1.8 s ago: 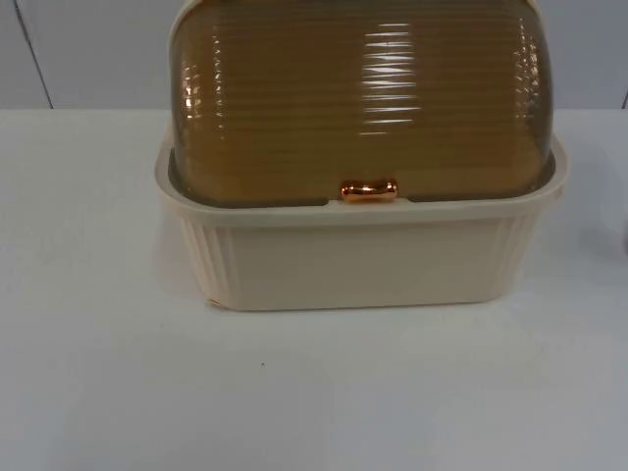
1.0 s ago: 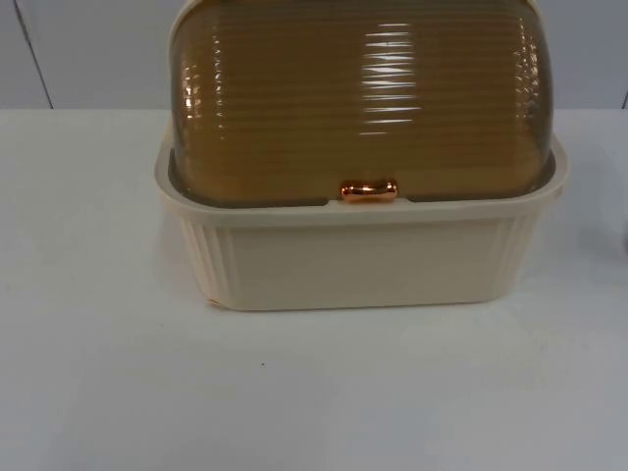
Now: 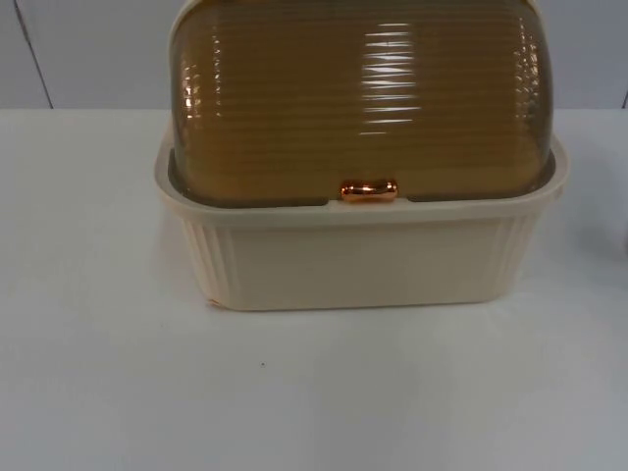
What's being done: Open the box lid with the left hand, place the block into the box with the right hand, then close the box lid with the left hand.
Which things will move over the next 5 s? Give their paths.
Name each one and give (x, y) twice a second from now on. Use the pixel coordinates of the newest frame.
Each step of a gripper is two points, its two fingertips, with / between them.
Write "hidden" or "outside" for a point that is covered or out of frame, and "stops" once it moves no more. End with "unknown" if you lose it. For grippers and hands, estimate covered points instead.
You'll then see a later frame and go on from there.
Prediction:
left gripper: outside outside outside (253, 103)/(231, 0) (359, 231)/(330, 34) (341, 237)/(302, 61) (362, 227)/(334, 97) (383, 216)/(365, 132) (374, 202)/(367, 170) stops

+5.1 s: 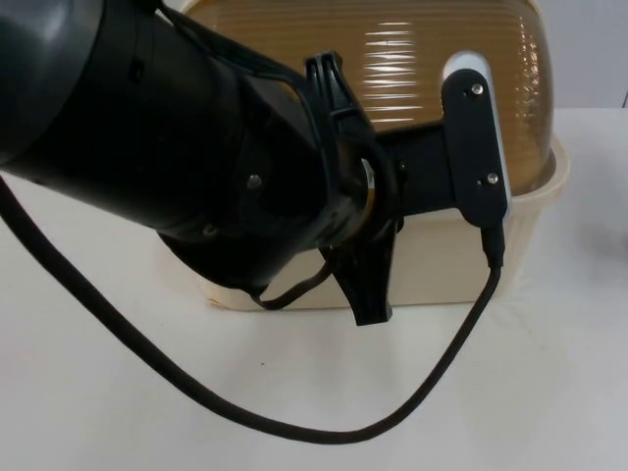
amber ribbed box lid: (361, 98) (361, 98) (361, 98) (361, 98) (361, 98) (361, 96) (361, 91) (361, 87) (361, 58) (360, 32) (359, 24)
left gripper: (374, 205)/(367, 172) (374, 204)/(367, 172) (373, 201)/(368, 176) (371, 199)/(366, 178) (369, 200)/(364, 178) (367, 195)/(362, 174) (365, 187)/(361, 165) (363, 178)/(359, 157) (358, 119)/(354, 97) (337, 54)/(332, 32) (318, 22)/(311, 4)

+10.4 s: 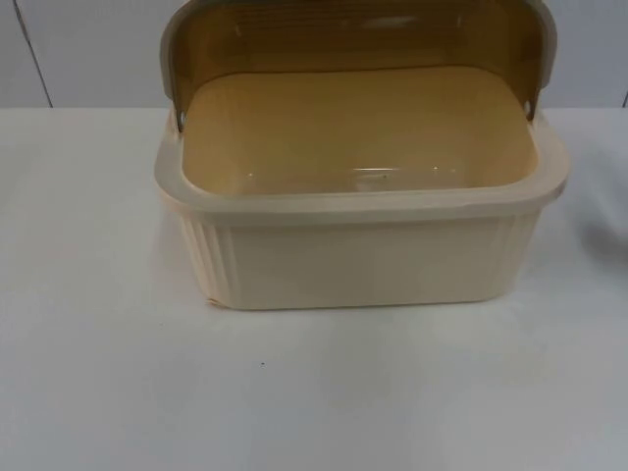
red block: hidden hidden hidden hidden hidden hidden hidden hidden hidden (386, 124) (358, 123)
right gripper: outside outside outside outside outside outside outside outside outside (360, 137)/(403, 115) (327, 118)/(379, 98)

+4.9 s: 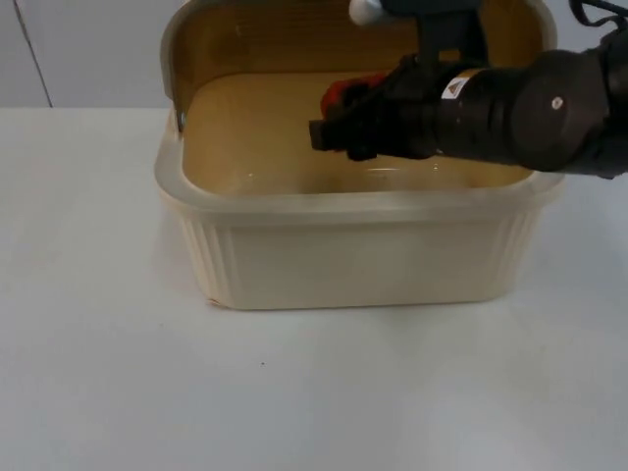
red block: (357, 104) (360, 200) (361, 189) stops
right gripper: (331, 114)/(375, 96) (313, 135)/(394, 106) (305, 120)/(392, 92) outside outside outside outside outside outside outside outside

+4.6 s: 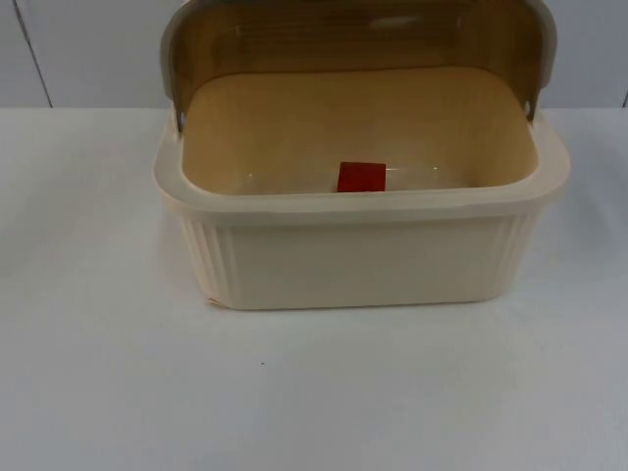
amber ribbed box lid: (358, 29) (358, 29) (358, 29) (358, 29) (358, 29) (358, 29) (359, 27) (359, 26) (360, 24) (361, 44) (360, 84)
left gripper: outside outside outside outside outside outside outside outside (359, 2)/(351, 0) (374, 58)/(367, 44) (376, 150)/(369, 131)

